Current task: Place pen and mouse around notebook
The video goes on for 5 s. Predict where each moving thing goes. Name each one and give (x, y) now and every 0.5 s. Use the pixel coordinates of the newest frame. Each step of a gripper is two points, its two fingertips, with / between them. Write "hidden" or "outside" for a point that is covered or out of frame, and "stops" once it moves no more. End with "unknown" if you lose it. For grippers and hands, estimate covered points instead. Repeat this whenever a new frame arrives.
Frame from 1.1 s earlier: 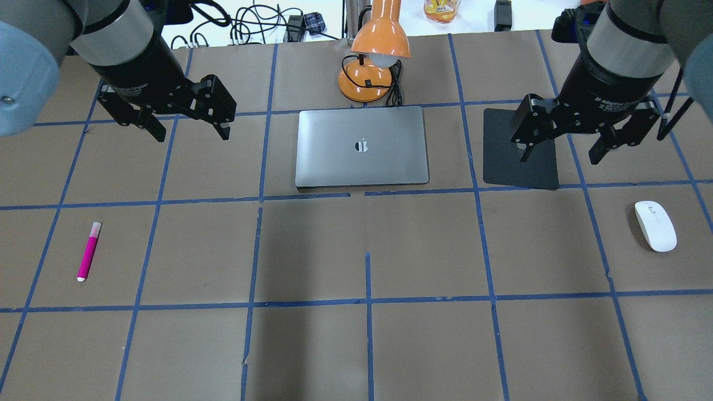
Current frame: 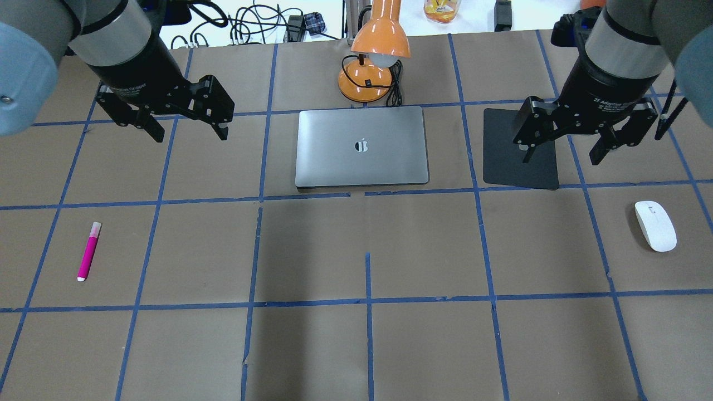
pink marker pen: (89, 251) (89, 251) (89, 251) (89, 251) (89, 251) (90, 251) (90, 252) (106, 245) (198, 227) (291, 230) (345, 237)
white computer mouse: (655, 226) (655, 226) (655, 226) (655, 226) (655, 226) (655, 226) (655, 226) (656, 226) (659, 226) (659, 218) (643, 187)
robot's left gripper: (158, 142)/(216, 139) (115, 167)/(168, 165) (73, 203)/(118, 202) (70, 225)/(110, 228) (69, 237)/(106, 240) (80, 243)/(108, 245) (93, 245)/(99, 245) (102, 234)/(109, 233) (187, 219)/(194, 216) (281, 231)/(286, 225) (340, 248)/(342, 242)
robot's right gripper: (533, 158)/(595, 161) (602, 142)/(660, 142) (647, 149)/(697, 149) (634, 184)/(679, 181) (631, 204)/(673, 203) (627, 210)/(669, 210) (635, 218)/(672, 217) (635, 222)/(670, 222) (638, 222)/(667, 222) (646, 217)/(675, 217) (636, 185)/(666, 184)

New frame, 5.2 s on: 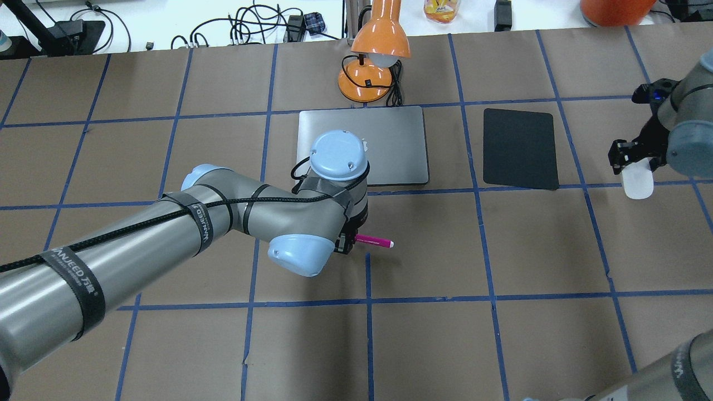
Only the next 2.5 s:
white computer mouse: (637, 176) (594, 154) (536, 135) (520, 135) stops
robot's left gripper: (349, 242)/(351, 235) (356, 243)/(358, 236) (332, 226)/(347, 200) (260, 206)/(301, 184) (225, 188)/(279, 184) (210, 175)/(265, 174)
robot's right gripper: (617, 171)/(647, 171) (563, 141)/(590, 142) (514, 126)/(539, 129) (503, 131)/(527, 134) (500, 127)/(537, 130) (513, 111)/(558, 116)

